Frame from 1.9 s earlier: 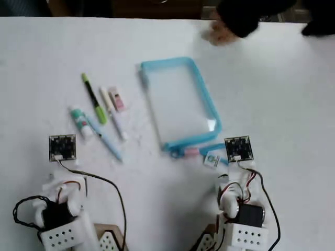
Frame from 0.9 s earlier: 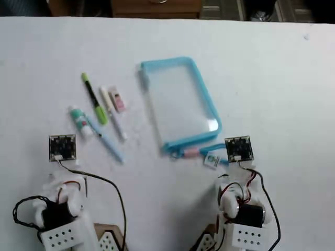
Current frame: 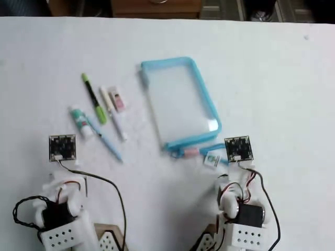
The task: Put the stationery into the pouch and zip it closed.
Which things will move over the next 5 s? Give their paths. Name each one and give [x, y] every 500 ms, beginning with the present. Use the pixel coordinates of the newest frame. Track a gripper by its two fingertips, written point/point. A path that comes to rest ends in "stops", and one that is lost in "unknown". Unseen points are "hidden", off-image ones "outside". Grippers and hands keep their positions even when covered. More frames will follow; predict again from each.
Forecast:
left gripper: [72, 176]/[67, 177] [72, 176]/[67, 177] [72, 176]/[67, 177] [72, 176]/[67, 177] [72, 176]/[67, 177] [71, 176]/[66, 177] [67, 155]/[57, 157] [63, 133]/[48, 138] [80, 134]/[52, 138] [83, 134]/[57, 139] [83, 134]/[57, 139]
right gripper: [229, 175]/[234, 174] [229, 175]/[234, 174] [229, 175]/[234, 174] [229, 175]/[234, 174] [229, 175]/[234, 174] [229, 175]/[234, 174] [228, 165]/[234, 165] [228, 156]/[234, 155] [222, 156]/[233, 153] [231, 147]/[246, 143] [229, 145]/[239, 143]

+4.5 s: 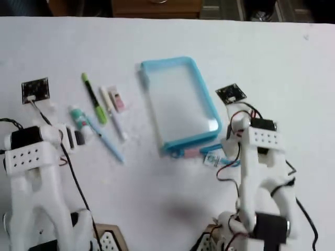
clear pouch with blue zipper: [181, 104] [181, 104] [190, 101] [194, 85] [200, 112] [198, 129] [161, 97] [157, 89] [156, 124] [154, 159] [150, 162]
left gripper: [83, 134]/[57, 139] [83, 134]/[57, 139] [83, 134]/[57, 139] [83, 134]/[57, 139] [84, 135]/[57, 139] [84, 136]/[58, 139] [79, 126]/[54, 129] [78, 123]/[52, 125] [87, 110]/[60, 112] [95, 97]/[68, 98] [124, 99]/[101, 96]
right gripper: [231, 147]/[246, 143] [229, 145]/[239, 143] [231, 118]/[237, 116] [234, 78]/[240, 76] [246, 36]/[253, 33] [241, 0]/[249, 0] [175, 1]/[181, 0] [176, 32]/[182, 30] [161, 55]/[167, 52] [147, 77]/[153, 75] [147, 121]/[152, 118]

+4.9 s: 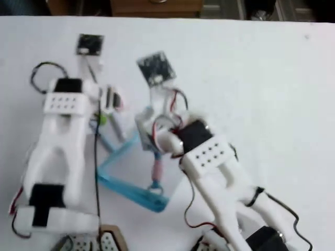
clear pouch with blue zipper: [148, 164] [161, 157] [163, 141] [167, 129] [169, 118] [169, 111] [172, 115] [187, 149] [189, 149] [169, 129] [133, 126]
left gripper: [121, 98]/[98, 95] [135, 106]/[116, 101] [132, 104]/[109, 99] [119, 101]/[92, 98] [108, 98]/[79, 97] [105, 96]/[75, 96] [93, 96]/[62, 98] [75, 99]/[45, 104] [72, 99]/[41, 104] [69, 97]/[36, 103] [89, 103]/[55, 104]
right gripper: [146, 116]/[151, 113] [151, 139]/[156, 136] [157, 107]/[163, 104] [166, 72]/[172, 70] [175, 45]/[181, 44] [179, 32]/[185, 31] [188, 15]/[194, 15] [189, 1]/[196, 0] [168, 1]/[175, 0] [151, 0]/[158, 0] [137, 11]/[143, 9]

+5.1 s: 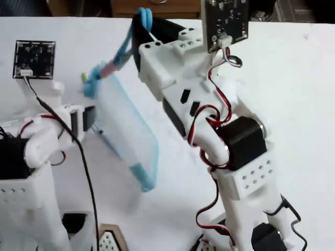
clear pouch with blue zipper: [125, 125] [138, 118] [137, 121] [134, 121] [128, 116] [131, 119] [135, 122] [158, 133] [182, 120] [169, 125] [134, 133]
left gripper: [96, 106]/[62, 105] [100, 88]/[61, 96] [135, 107]/[91, 103] [145, 107]/[113, 99] [122, 98]/[114, 97] [129, 116]/[108, 111] [135, 134]/[102, 124] [125, 150]/[79, 136] [146, 153]/[103, 135] [144, 145]/[102, 130] [142, 141]/[99, 128]
right gripper: [135, 15]/[140, 13] [153, 9]/[160, 8] [156, 10]/[162, 8] [156, 11]/[163, 9] [161, 12]/[167, 11] [167, 15]/[173, 13] [173, 17]/[179, 15] [176, 18]/[182, 16] [154, 25]/[160, 24] [158, 16]/[164, 14] [125, 24]/[132, 21]

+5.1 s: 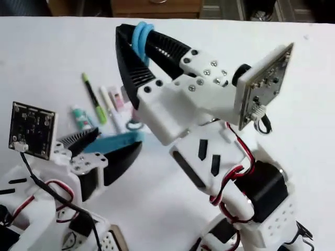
clear pouch with blue zipper: [127, 135] [133, 137] [141, 125] [149, 119] [166, 141] [205, 140] [219, 136] [218, 130] [213, 125] [213, 118] [186, 118]
left gripper: [142, 141]/[98, 128] [153, 130]/[116, 115] [129, 111]/[117, 108] [127, 100]/[120, 99] [154, 94]/[144, 91] [157, 84]/[126, 81] [153, 92]/[112, 88] [143, 111]/[102, 108] [173, 139]/[135, 121] [165, 107]/[126, 104] [143, 94]/[104, 96]
right gripper: [117, 27]/[123, 24] [133, 40]/[140, 37] [150, 32]/[156, 28] [154, 29]/[161, 26] [164, 31]/[170, 28] [178, 29]/[185, 26] [174, 26]/[181, 24] [157, 22]/[163, 20] [155, 18]/[161, 16] [153, 7]/[159, 5] [133, 3]/[140, 2]

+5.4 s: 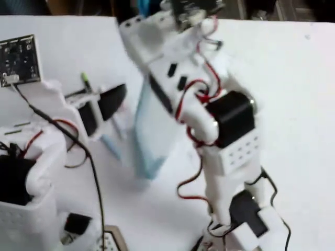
clear pouch with blue zipper: [163, 117] [155, 126] [153, 129] [152, 129] [149, 127] [138, 124] [155, 133] [140, 134] [111, 121] [82, 120] [65, 131]
left gripper: [126, 83]/[87, 89] [132, 114]/[91, 112] [149, 129]/[107, 122] [163, 126]/[124, 114] [165, 123]/[130, 113] [149, 122]/[136, 119] [132, 134]/[127, 131] [110, 120]/[105, 117] [75, 97]/[70, 96] [49, 75]/[43, 74] [40, 61]/[35, 60]
right gripper: [118, 0]/[124, 0] [98, 0]/[104, 0] [89, 0]/[95, 0] [87, 0]/[94, 0] [102, 0]/[108, 0] [153, 0]/[159, 0] [202, 0]/[208, 0] [221, 18]/[231, 14] [215, 43]/[237, 34] [189, 91]/[217, 62] [154, 139]/[183, 86]

